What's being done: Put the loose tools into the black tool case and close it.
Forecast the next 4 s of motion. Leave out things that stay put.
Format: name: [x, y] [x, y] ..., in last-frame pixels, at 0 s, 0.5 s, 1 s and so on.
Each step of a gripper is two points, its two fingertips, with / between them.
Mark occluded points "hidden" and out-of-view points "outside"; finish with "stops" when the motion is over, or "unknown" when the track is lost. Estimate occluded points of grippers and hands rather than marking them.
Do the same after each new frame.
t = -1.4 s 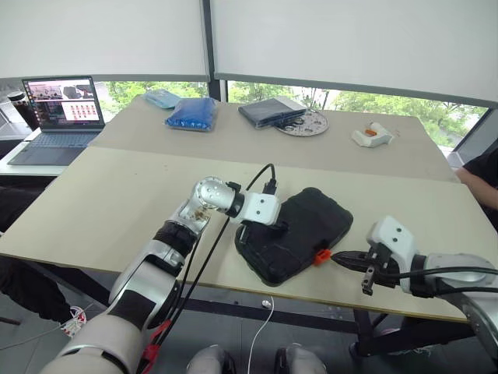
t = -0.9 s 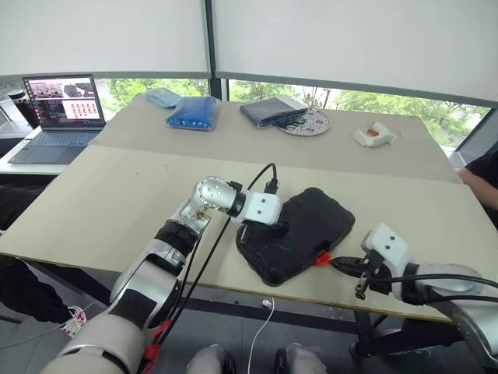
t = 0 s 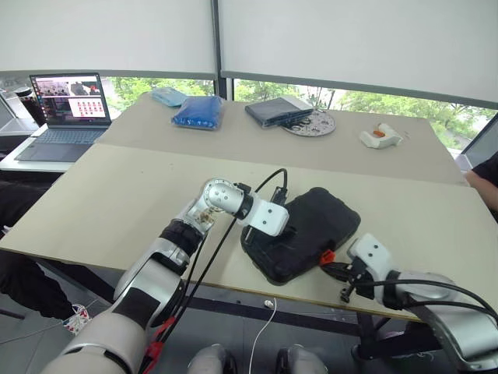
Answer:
right gripper: [320, 267]/[321, 265] [323, 274]/[334, 262] [317, 268]/[333, 254] [321, 269]/[335, 257] [327, 274]/[339, 262] [333, 278]/[343, 268] [328, 265]/[330, 263] [322, 247]/[324, 245] [327, 236]/[328, 234]

